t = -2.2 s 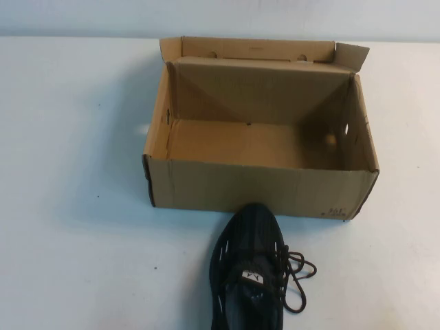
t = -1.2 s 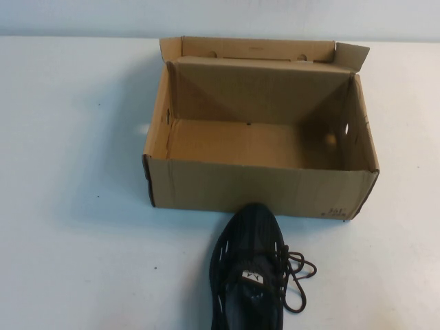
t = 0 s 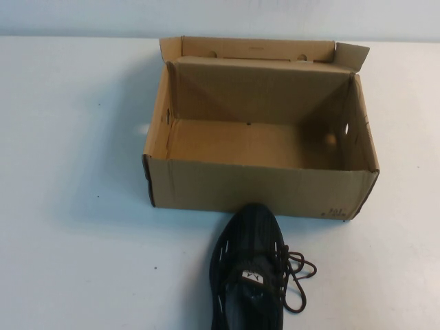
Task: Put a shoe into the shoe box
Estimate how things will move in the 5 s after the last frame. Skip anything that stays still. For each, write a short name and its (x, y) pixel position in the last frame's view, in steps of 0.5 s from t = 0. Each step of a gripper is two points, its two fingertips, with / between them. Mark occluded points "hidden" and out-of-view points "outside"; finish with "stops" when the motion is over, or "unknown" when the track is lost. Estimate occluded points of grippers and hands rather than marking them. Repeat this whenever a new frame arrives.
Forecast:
black sneaker: (247, 283) (247, 283) (247, 283) (247, 283) (247, 283) (247, 283) (247, 283) (247, 283) (223, 273) (188, 239) (151, 199)
robot's left gripper: outside outside outside outside outside outside outside outside outside (7, 228)/(36, 240) (31, 204)/(78, 241)
robot's right gripper: outside outside outside (433, 180)/(433, 180) (321, 230)/(324, 226) (257, 288)/(269, 265) (243, 295)/(255, 275) (247, 285)/(248, 282) (229, 262)/(230, 259) (181, 224)/(183, 222) (162, 149)/(165, 148)

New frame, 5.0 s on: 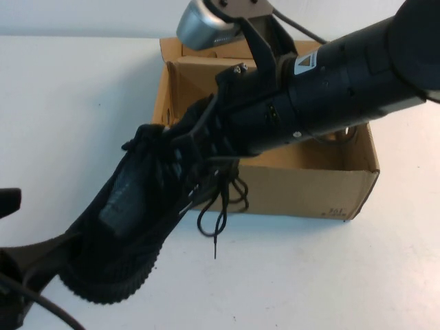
black sneaker: (151, 199) (154, 178) (158, 157) (163, 155) (168, 160) (175, 172) (182, 184) (174, 178) (175, 176) (179, 181) (178, 180)
robot's left gripper: (31, 204)/(78, 241) (52, 174)/(97, 227) (75, 171)/(114, 220) (89, 155)/(126, 199) (116, 170)/(126, 180) (124, 179)/(125, 181) (124, 180)/(126, 182) (126, 186)/(127, 188) (128, 157)/(129, 159) (129, 163)/(129, 165) (127, 159)/(127, 162)
robot's right gripper: (162, 149)/(165, 148) (178, 120)/(180, 119) (173, 114)/(176, 113) (164, 109)/(166, 109) (154, 111)/(157, 111) (159, 128)/(163, 127) (175, 149)/(203, 118) (231, 161)/(238, 119) (214, 134)/(222, 96) (184, 131)/(195, 97) (187, 130)/(198, 97)

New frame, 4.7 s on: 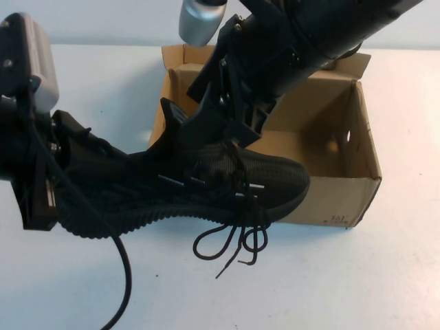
black sneaker: (179, 181) (177, 179) (194, 201) (198, 211) (197, 209) (198, 208) (200, 207) (202, 200) (205, 194) (208, 195) (230, 159)
robot's left gripper: (127, 161)/(128, 164) (126, 159)/(126, 161) (144, 182)/(144, 184) (149, 191)/(150, 193) (148, 190)/(148, 193) (149, 190)/(149, 192) (149, 188)/(149, 191) (155, 181)/(156, 184) (152, 168)/(152, 170) (153, 127)/(165, 164) (133, 85)/(158, 125)
robot's right gripper: (183, 131)/(194, 97) (211, 133)/(216, 97) (218, 176)/(216, 150) (163, 166)/(164, 156) (226, 168)/(226, 159) (230, 181)/(234, 155) (210, 196)/(227, 148) (207, 197)/(224, 150) (213, 174)/(216, 168) (217, 177)/(218, 175) (235, 124)/(236, 121)

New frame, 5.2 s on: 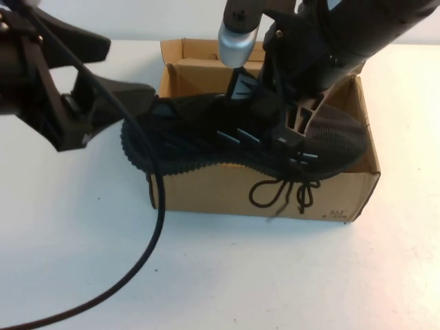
black sneaker: (243, 134) (271, 124) (253, 78) (250, 93) (247, 107) (251, 119) (258, 128) (260, 131) (258, 127) stops
open cardboard shoe box: (262, 133) (263, 138) (263, 138) (263, 138) (263, 137) (266, 134) (271, 132) (271, 131) (270, 126) stops
robot's left gripper: (114, 55)/(146, 96) (81, 48)/(121, 83) (85, 62)/(123, 95) (108, 88)/(141, 114) (109, 89)/(142, 115) (110, 93)/(143, 119) (112, 99)/(144, 125) (113, 102)/(144, 129) (121, 131)/(126, 137) (57, 190)/(57, 190) (25, 237)/(25, 237)
robot's right gripper: (251, 111)/(252, 108) (273, 99)/(274, 96) (259, 54)/(260, 52) (254, 34)/(256, 32) (251, 79)/(251, 77) (259, 98)/(260, 96) (261, 110)/(262, 108) (254, 109)/(265, 94) (268, 42)/(271, 37) outside outside

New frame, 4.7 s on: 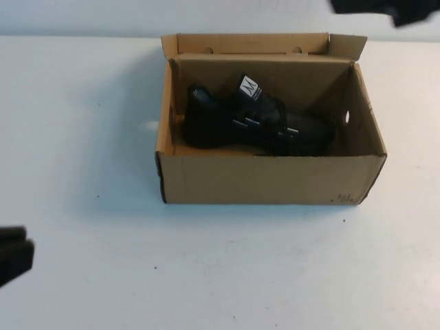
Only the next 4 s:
robot's left gripper: (22, 248)/(23, 248) (33, 220)/(34, 220) (33, 211)/(34, 211) (23, 220)/(23, 220) outside outside stops
robot's right gripper: (341, 3)/(341, 2) outside outside outside outside outside outside outside outside

